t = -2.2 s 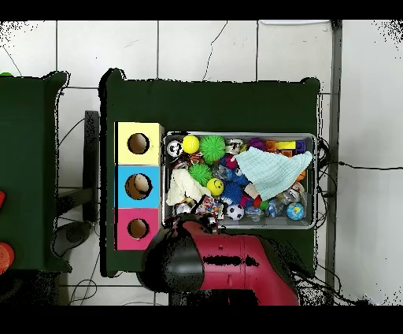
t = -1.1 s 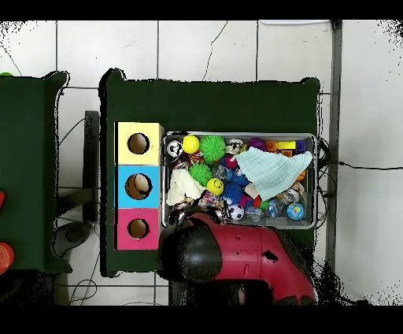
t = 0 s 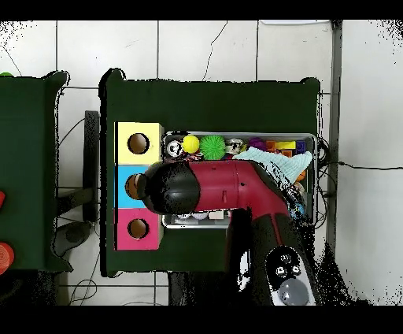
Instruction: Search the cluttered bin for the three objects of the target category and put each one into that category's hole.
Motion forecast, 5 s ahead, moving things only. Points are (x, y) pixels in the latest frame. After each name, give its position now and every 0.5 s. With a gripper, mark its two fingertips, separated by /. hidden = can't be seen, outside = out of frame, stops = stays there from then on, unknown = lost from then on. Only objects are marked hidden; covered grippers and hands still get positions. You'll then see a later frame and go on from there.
robot gripper: (180, 170)/(190, 173) (175, 158)/(185, 160) (161, 147)/(171, 149) (140, 139)/(150, 141) (135, 135)/(146, 138) (135, 132)/(145, 135) (136, 133)/(146, 136) (137, 134)/(147, 136) (135, 134)/(145, 137) stops

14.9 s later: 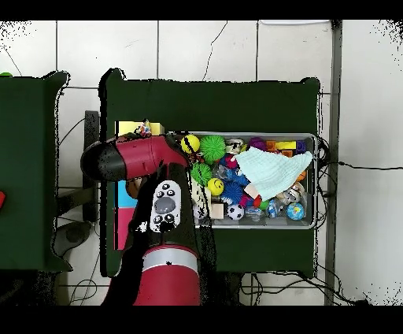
robot gripper: (139, 137)/(149, 139) (141, 136)/(151, 138) (148, 135)/(158, 137) (156, 136)/(166, 137) (158, 136)/(168, 137) (159, 136)/(169, 137) (162, 137)/(172, 138) (167, 139)/(177, 141) (172, 142)/(182, 144) stops

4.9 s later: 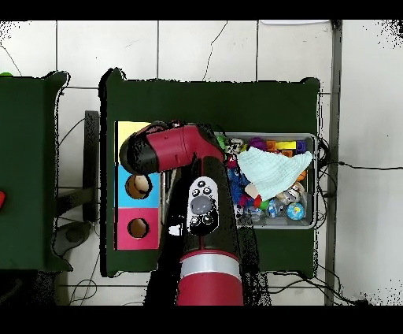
robot gripper: (173, 143)/(183, 145) (173, 143)/(183, 145) (178, 144)/(188, 146) (181, 147)/(191, 149) (183, 151)/(193, 153) (184, 156)/(194, 158) (186, 162)/(196, 164) (185, 164)/(195, 166) (178, 166)/(189, 168) (173, 165)/(186, 168) (173, 163)/(186, 165)

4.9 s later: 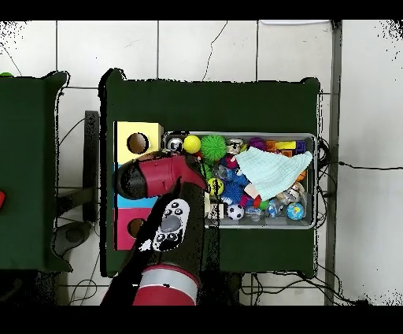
robot gripper: (173, 164)/(185, 166) (174, 160)/(187, 163) (177, 157)/(190, 159) (180, 154)/(192, 156) (180, 152)/(193, 154) (179, 149)/(191, 151) (177, 146)/(189, 149) (176, 150)/(189, 153) (174, 154)/(187, 157) (173, 157)/(185, 160) (174, 160)/(187, 163)

